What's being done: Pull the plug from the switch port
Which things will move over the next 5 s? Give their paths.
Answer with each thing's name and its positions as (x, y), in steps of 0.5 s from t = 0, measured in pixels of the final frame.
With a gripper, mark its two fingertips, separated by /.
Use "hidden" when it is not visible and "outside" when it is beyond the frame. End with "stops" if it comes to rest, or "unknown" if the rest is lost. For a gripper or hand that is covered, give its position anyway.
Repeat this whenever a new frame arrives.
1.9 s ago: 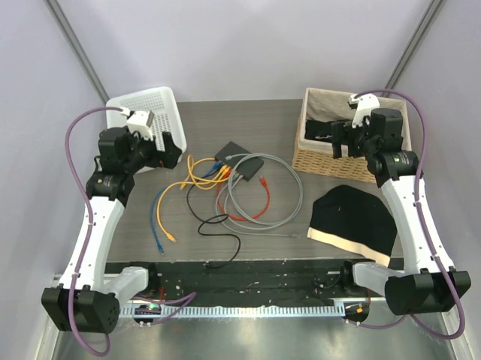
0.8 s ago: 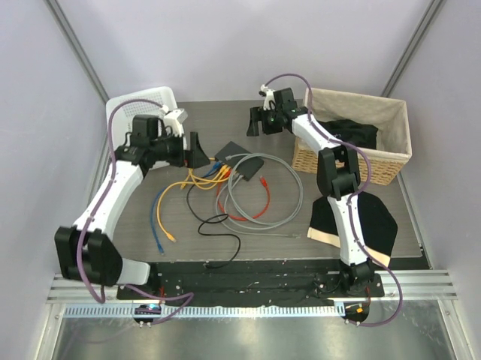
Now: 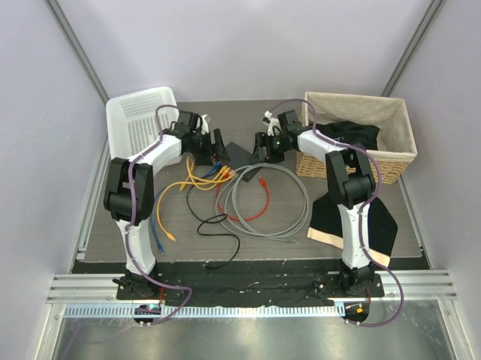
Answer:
black network switch: (239, 161) (240, 161) (242, 161) (243, 160) (246, 162) (249, 163) (247, 164) (245, 164) (245, 164) (245, 165) (256, 174)
blue ethernet cable: (171, 196) (172, 195) (173, 192) (174, 192) (175, 192) (176, 192) (175, 192) (174, 192) (174, 192) (174, 192) (178, 188)
long yellow ethernet cable: (181, 195) (182, 194) (185, 192) (185, 191) (186, 191) (188, 191) (186, 192) (185, 192) (185, 192) (185, 192) (190, 189)
looped yellow ethernet cable: (204, 173) (205, 172) (208, 170) (209, 172) (211, 174) (213, 175) (210, 175) (207, 175) (207, 175) (208, 175) (213, 174)
red ethernet cable: (243, 200) (243, 200) (243, 200) (244, 200) (246, 201) (248, 202) (245, 203) (242, 203) (242, 203) (242, 203) (241, 210)
coiled grey ethernet cable: (264, 202) (265, 203) (265, 203) (265, 203) (266, 205) (267, 207) (265, 209) (264, 210) (264, 210) (264, 210) (262, 218)
lined wicker basket: (356, 137) (359, 136) (360, 135) (359, 135) (356, 136) (354, 137) (353, 137) (360, 136) (371, 133) stops
robot's left gripper: (212, 164)/(228, 158) (217, 157)/(233, 153) (212, 145)/(232, 145) (213, 161)/(230, 157) (225, 164)/(241, 161) (223, 168)/(241, 164) (221, 164)/(239, 160) (222, 165)/(238, 160) (219, 163)/(234, 157) (217, 162)/(230, 158) (235, 166)/(246, 163)
robot's right gripper: (251, 163)/(263, 163) (262, 158)/(276, 157) (261, 150)/(273, 150) (258, 148)/(267, 148) (255, 155)/(264, 155) (255, 157)/(266, 156) (259, 163)/(270, 160) (266, 165)/(278, 159) (282, 168)/(294, 162) (249, 162)/(259, 158) (261, 177)/(268, 175)

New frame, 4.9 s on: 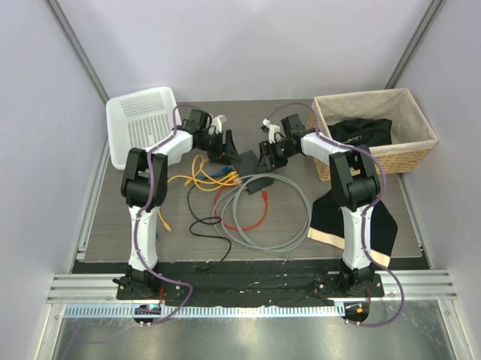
black network switch: (253, 172) (260, 178) stops
blue ethernet cable: (177, 191) (180, 184) (180, 184) (180, 184) (180, 184) (180, 184) (180, 184) (181, 184) (182, 182) stops
long yellow ethernet cable: (188, 191) (195, 186) stops
coiled grey ethernet cable: (262, 214) (261, 225) stops
robot's left gripper: (230, 164)/(241, 160) (231, 163)/(245, 160) (230, 156)/(239, 155) (233, 162)/(240, 161) (234, 172)/(239, 171) (237, 172)/(242, 170) (240, 171)/(241, 171) stops
robot's right gripper: (257, 173)/(264, 171) (269, 163)/(278, 160) (262, 159)/(262, 159) (261, 171)/(261, 171) stops

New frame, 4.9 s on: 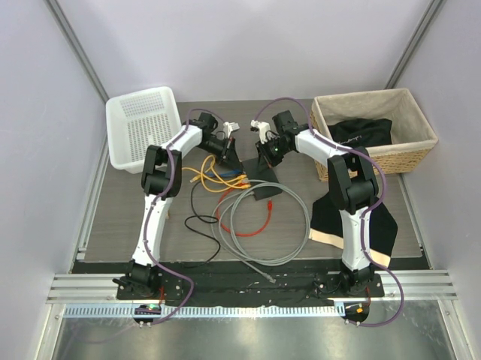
robot's left gripper: (243, 171)/(243, 171) (243, 172)/(243, 172) (238, 176)/(238, 176) (239, 170)/(240, 170) (236, 177)/(237, 177) (231, 168)/(238, 170) (203, 120)/(214, 138) (197, 145)/(203, 161) (195, 153)/(197, 168) (196, 164)/(196, 164) (195, 158)/(197, 168)
robot's right gripper: (259, 172)/(259, 172) (259, 172)/(259, 172) (257, 174)/(257, 174) (257, 173)/(257, 173) (259, 174)/(259, 174) (260, 172)/(260, 172) (267, 174)/(267, 174) (270, 188)/(270, 188) stops

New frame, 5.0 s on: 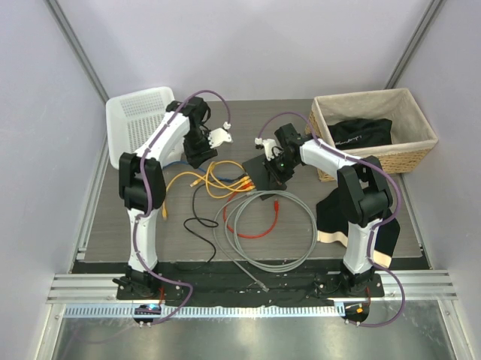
blue ethernet cable: (182, 174) (182, 174) (184, 181) (143, 196) (118, 215) (114, 221) (110, 227) stops
robot's left gripper: (195, 158)/(197, 168) (197, 167)/(199, 174) (195, 162)/(195, 162) (146, 172)/(146, 172) (123, 192)/(134, 201) (203, 152)/(212, 164) (233, 166)/(243, 168) (240, 170)/(247, 170) (241, 176)/(247, 175) (244, 177)/(247, 175) (246, 176)/(247, 175)
robot's right gripper: (271, 189)/(271, 189) (271, 189)/(271, 189) (271, 189)/(271, 189) (271, 189)/(271, 189) (270, 189)/(270, 189) (276, 183)/(277, 183) (277, 165)/(278, 165) (270, 173)/(270, 173) (265, 175)/(265, 175) stops

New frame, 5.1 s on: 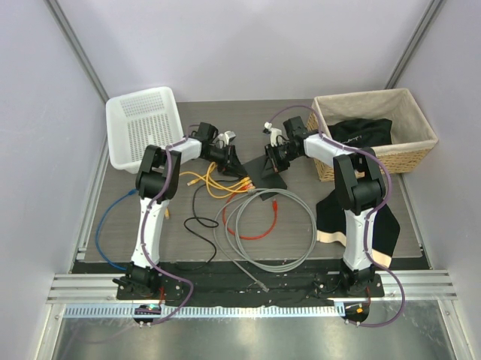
black power cable: (203, 222) (203, 222) (203, 221) (203, 224) (203, 224) (202, 223) (201, 222) (188, 227) (161, 224) (137, 227) (132, 228)
robot's left gripper: (246, 176)/(247, 175) (246, 176)/(248, 175) (246, 176)/(247, 175) (244, 178)/(245, 177) (240, 173)/(241, 173) (217, 147)/(228, 155) (184, 192)/(198, 197) (192, 202)/(193, 202) (139, 196)/(140, 196) (95, 183)/(113, 193) (203, 159)/(216, 171)

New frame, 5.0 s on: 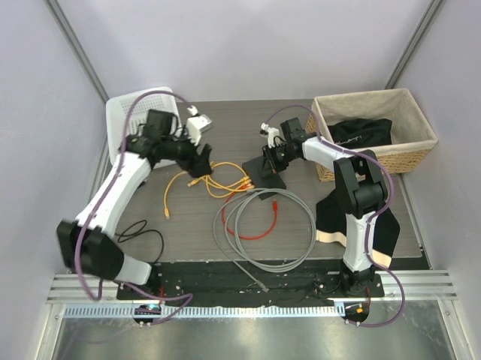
robot's left gripper: (198, 158)/(211, 171) (234, 169)/(246, 170) (242, 176)/(250, 174) (245, 179)/(251, 177) (248, 181)/(251, 180) stops

